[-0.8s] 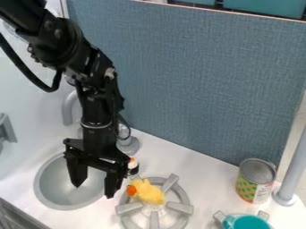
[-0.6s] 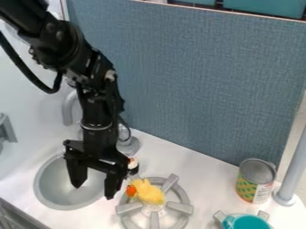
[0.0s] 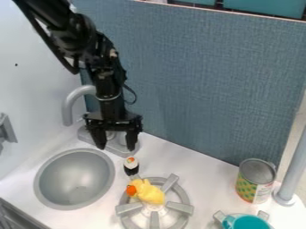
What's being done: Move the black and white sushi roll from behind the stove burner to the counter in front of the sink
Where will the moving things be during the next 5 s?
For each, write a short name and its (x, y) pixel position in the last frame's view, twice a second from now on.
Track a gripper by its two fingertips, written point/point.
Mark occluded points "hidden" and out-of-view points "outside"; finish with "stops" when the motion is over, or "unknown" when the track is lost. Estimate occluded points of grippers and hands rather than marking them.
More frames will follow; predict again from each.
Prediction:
black and white sushi roll: (131, 166) (131, 166) (131, 166) (131, 166) (125, 171) (108, 181) (91, 191) (78, 204) (82, 227) (83, 227) (86, 227)
black robot gripper: (101, 149)/(131, 151) (111, 155)/(139, 158) (117, 160)/(144, 164) (118, 166)/(144, 170) (114, 175)/(137, 179) (96, 187)/(119, 190) (78, 198)/(100, 202) (65, 211)/(86, 214) (70, 227)/(91, 227) (70, 224)/(93, 225) (71, 196)/(99, 202)

